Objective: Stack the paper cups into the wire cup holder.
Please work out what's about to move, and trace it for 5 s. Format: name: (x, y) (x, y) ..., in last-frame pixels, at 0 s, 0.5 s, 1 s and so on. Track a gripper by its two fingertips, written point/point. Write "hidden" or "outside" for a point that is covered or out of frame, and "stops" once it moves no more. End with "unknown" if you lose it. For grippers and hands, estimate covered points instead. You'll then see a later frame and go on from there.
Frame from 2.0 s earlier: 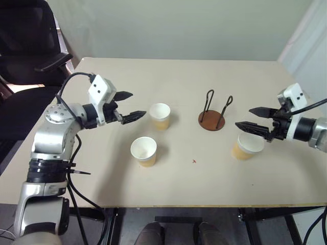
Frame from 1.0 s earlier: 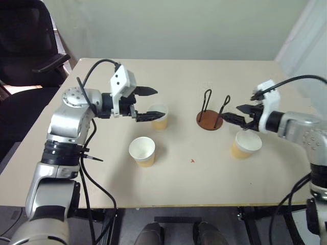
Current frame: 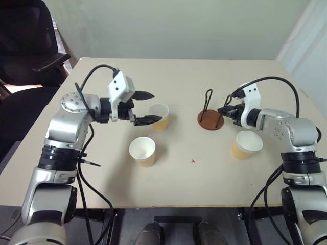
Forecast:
wire cup holder with wooden base: (214, 112) (200, 127) (196, 148) (197, 149) (198, 151) (198, 151) (198, 151) (198, 151) (199, 152) (202, 153) (202, 153)
white and tan paper cup: (144, 152) (144, 152) (144, 152) (144, 152) (144, 152) (144, 152) (144, 152) (154, 145) (198, 119) (208, 136) (206, 151)
left gripper: (155, 96)/(162, 118) (156, 114)/(157, 138) (160, 120)/(158, 145) (157, 124)/(155, 150) (154, 133)/(148, 161) (144, 146)/(134, 169) (146, 157)/(141, 171) (151, 150)/(153, 157) (189, 117)/(195, 133) (204, 140)/(204, 149) (219, 118)/(199, 144)
right gripper: (221, 109)/(218, 110) (211, 121)/(209, 124) (205, 143)/(204, 146) (212, 145)/(208, 159) (226, 137)/(223, 152) (234, 127)/(230, 142) (230, 124)/(226, 140) (232, 123)/(228, 140) (248, 130)/(242, 146) (256, 135)/(248, 150) (255, 134)/(247, 152)

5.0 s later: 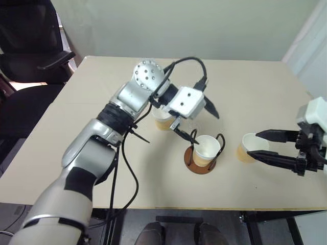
white and tan paper cup: (251, 147) (251, 147) (251, 147) (250, 140) (217, 115) (213, 132) (208, 145) (206, 148) stops
left gripper: (219, 118)/(199, 144) (190, 94)/(182, 122) (175, 101)/(171, 129) (173, 102)/(169, 129) (170, 109)/(165, 135) (170, 111)/(165, 137) (166, 107)/(162, 133) (162, 109)/(161, 129) (162, 112)/(161, 128) (161, 116)/(160, 122) (163, 121)/(163, 125)
right gripper: (255, 134)/(247, 152) (260, 139)/(250, 163) (245, 145)/(242, 159) (250, 144)/(246, 149) (219, 121)/(215, 129) (215, 136)/(212, 144) (215, 114)/(213, 128) (230, 106)/(227, 121) (240, 106)/(237, 121) (240, 108)/(237, 122) (239, 109)/(235, 124)

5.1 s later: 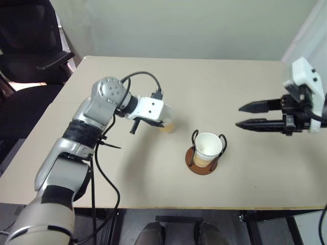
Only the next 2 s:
white and tan paper cup: (164, 118) (192, 117) (211, 126) (210, 137) (208, 145)
left gripper: (163, 122)/(164, 127) (188, 120)/(189, 127) (206, 128)/(206, 136) (210, 127)/(205, 139) (224, 93)/(208, 122)
right gripper: (239, 109)/(235, 124) (258, 120)/(253, 143) (273, 123)/(264, 155) (273, 120)/(264, 151) (263, 118)/(255, 149)

